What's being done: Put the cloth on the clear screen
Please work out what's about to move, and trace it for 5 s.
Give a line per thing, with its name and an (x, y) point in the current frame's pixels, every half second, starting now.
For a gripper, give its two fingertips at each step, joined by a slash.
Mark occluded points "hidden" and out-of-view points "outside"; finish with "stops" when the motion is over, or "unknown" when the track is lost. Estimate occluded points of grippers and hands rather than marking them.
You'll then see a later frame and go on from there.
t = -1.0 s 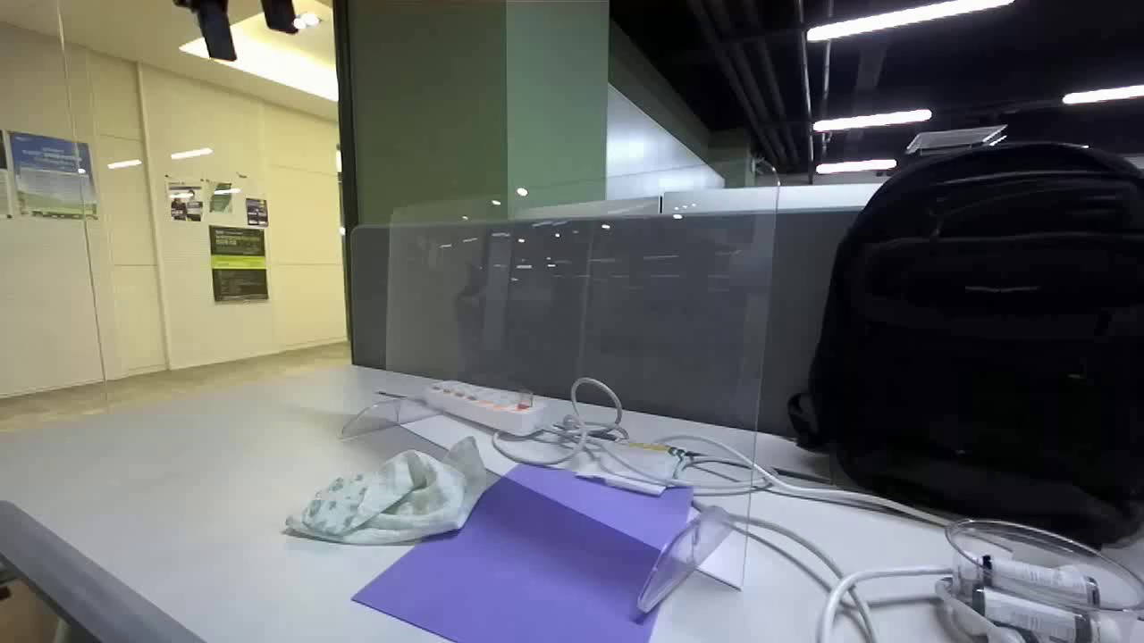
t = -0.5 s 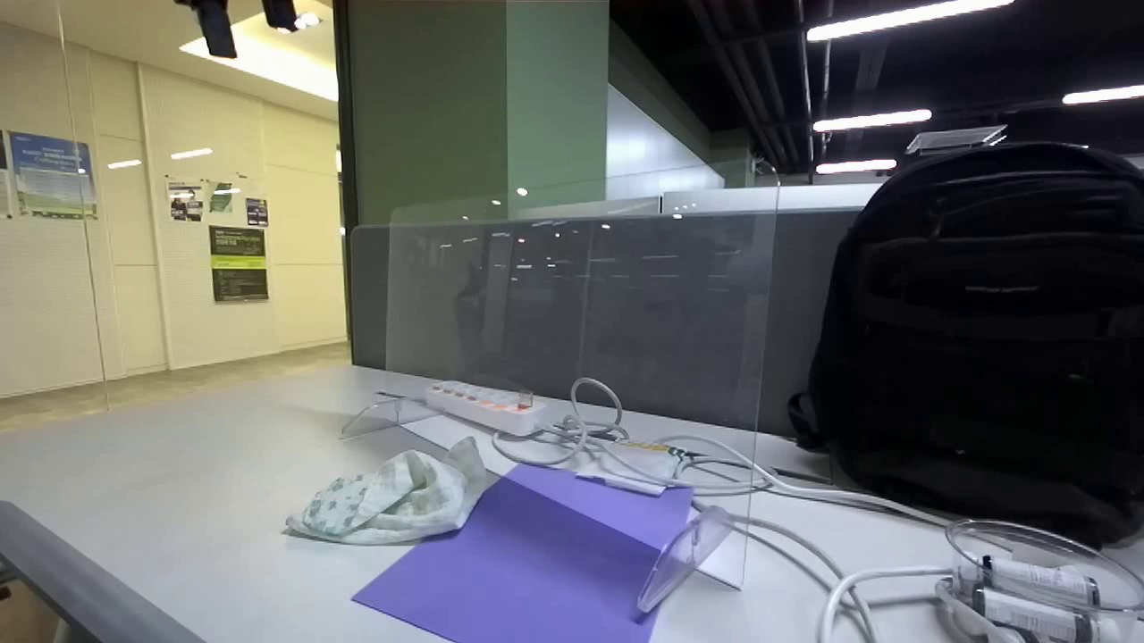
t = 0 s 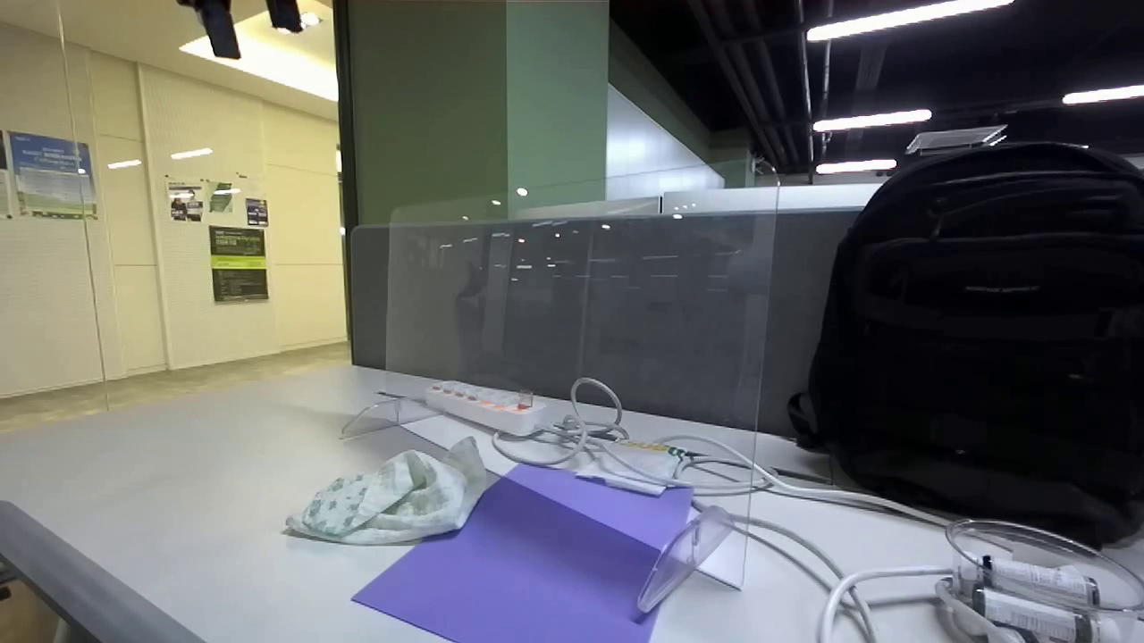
gripper: (288, 30)/(231, 57) (328, 62)/(271, 83) (352, 143)/(297, 156) (358, 161)/(302, 176) (387, 208)/(336, 217) (419, 296)/(371, 294) (411, 370)/(367, 361) (416, 416)/(384, 399) (415, 449)/(393, 427) (421, 464)/(402, 441) (414, 475)/(403, 458)

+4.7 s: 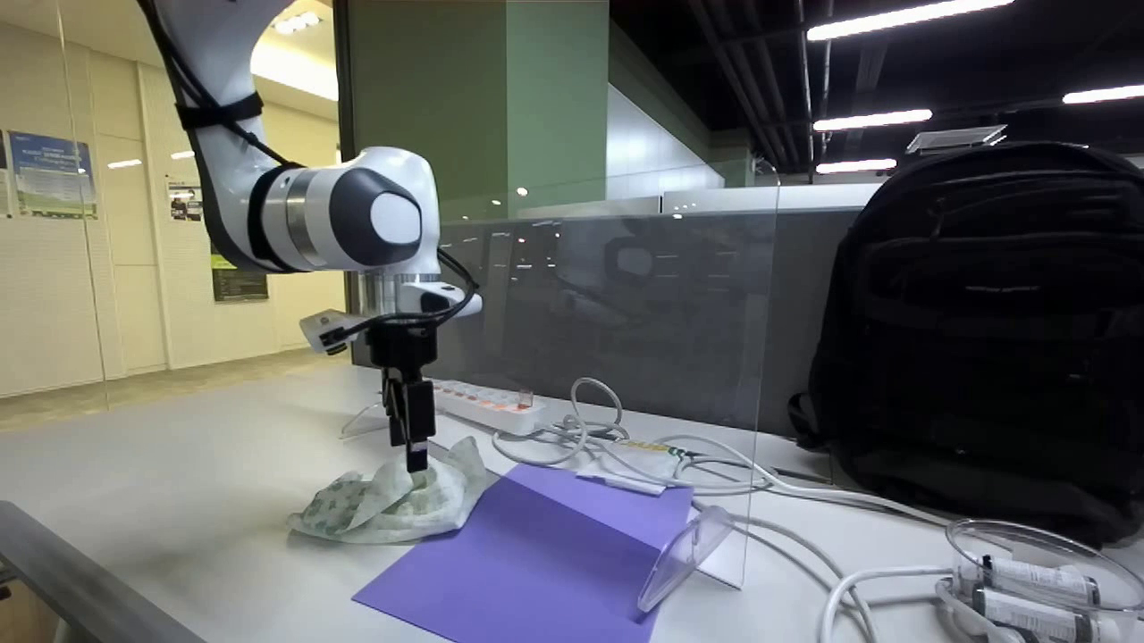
pale green patterned cloth: (395, 497) (393, 491) (391, 486) (380, 452) (363, 398) (347, 345) (373, 299) (410, 237) (450, 186) (481, 183) (488, 211)
gripper: (418, 469)/(401, 446) (414, 475)/(406, 463) (398, 457)/(397, 457) (352, 389)/(352, 389) (343, 285)/(343, 285) (340, 209)/(340, 209) (356, 202)/(355, 202) (409, 135)/(409, 135) (460, 64)/(459, 64) (512, 76)/(512, 76) (527, 120)/(526, 120)

